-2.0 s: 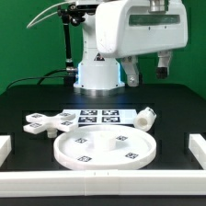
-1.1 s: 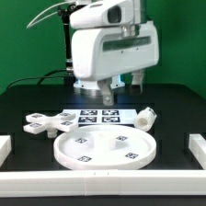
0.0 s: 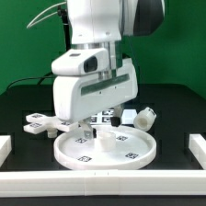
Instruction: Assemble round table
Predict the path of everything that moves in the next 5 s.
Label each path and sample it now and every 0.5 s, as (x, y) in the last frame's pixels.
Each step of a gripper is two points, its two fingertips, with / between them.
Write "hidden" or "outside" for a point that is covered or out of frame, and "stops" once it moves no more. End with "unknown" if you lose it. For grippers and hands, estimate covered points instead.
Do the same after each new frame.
white round tabletop: (105, 147) (105, 147) (105, 147) (107, 147) (115, 148) (135, 152) (143, 154) stops
gripper: (93, 136)/(114, 126) (93, 144)/(113, 133) (93, 148)/(114, 136) (97, 145)/(110, 138) (101, 146)/(114, 138) (128, 150)/(139, 142) (135, 153)/(145, 144) (125, 146)/(143, 135) (115, 122)/(139, 115) (115, 121)/(139, 114) (113, 120)/(143, 116)

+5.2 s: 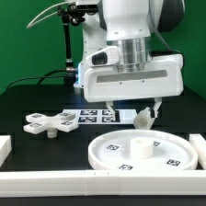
white cylindrical table leg: (145, 118) (145, 118) (145, 118) (145, 118) (145, 118) hidden hidden hidden hidden (145, 101) (147, 91)
gripper: (120, 120)/(151, 117) (122, 120)/(151, 120) (123, 121)/(151, 121) (124, 120)/(152, 119) (131, 117)/(160, 116) (130, 118)/(157, 118) (130, 123)/(157, 123) (135, 124)/(152, 124) (134, 114)/(151, 113) (135, 109)/(153, 108) (137, 98)/(157, 95)

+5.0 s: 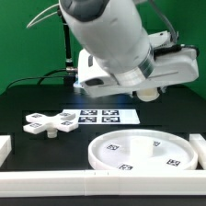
white cylindrical table leg: (147, 91) (146, 95) (144, 99) (140, 104) (141, 105) (141, 110) (139, 113) (140, 114) (142, 116) (141, 119) (141, 123)
gripper: (137, 98)/(157, 95) (138, 101)/(158, 97) (131, 98)/(153, 94) (127, 97)/(151, 93) (128, 96)/(152, 93) (129, 96)/(153, 94) (127, 100)/(151, 98) (129, 100)/(152, 98) (130, 103)/(153, 101) (129, 107)/(152, 105) (130, 111)/(153, 109)

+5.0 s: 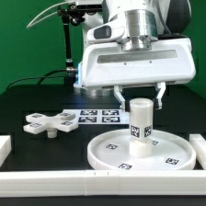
gripper: (130, 111)/(153, 109) (124, 112)/(159, 109) (122, 101)/(159, 98) (121, 104)/(159, 101) (122, 110)/(158, 104) (124, 113)/(160, 107) (131, 113)/(153, 109) (130, 112)/(153, 109) (132, 111)/(152, 111) (138, 109)/(150, 112) (139, 109)/(147, 114)

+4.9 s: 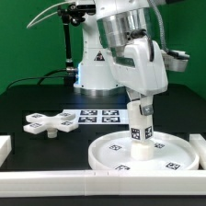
gripper: (139, 109)/(146, 114) (133, 108)/(153, 113) (129, 111)/(160, 111) (124, 113)/(161, 108) (123, 115)/(159, 107) (128, 116)/(153, 107) (131, 118)/(147, 108) (134, 118)/(140, 108) (141, 118)/(138, 109) (140, 116)/(138, 110) (138, 116)/(141, 110)

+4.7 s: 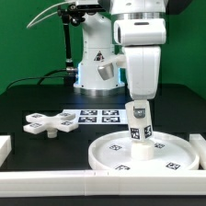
gripper: (140, 116)/(138, 110) (136, 116)/(144, 110) (133, 116)/(147, 110) (130, 115)/(151, 111) (131, 113)/(154, 112) (130, 113)/(151, 113) (137, 112)/(150, 116) (140, 111)/(144, 118) (139, 109)/(152, 119) (133, 112)/(158, 116) (129, 113)/(163, 112)

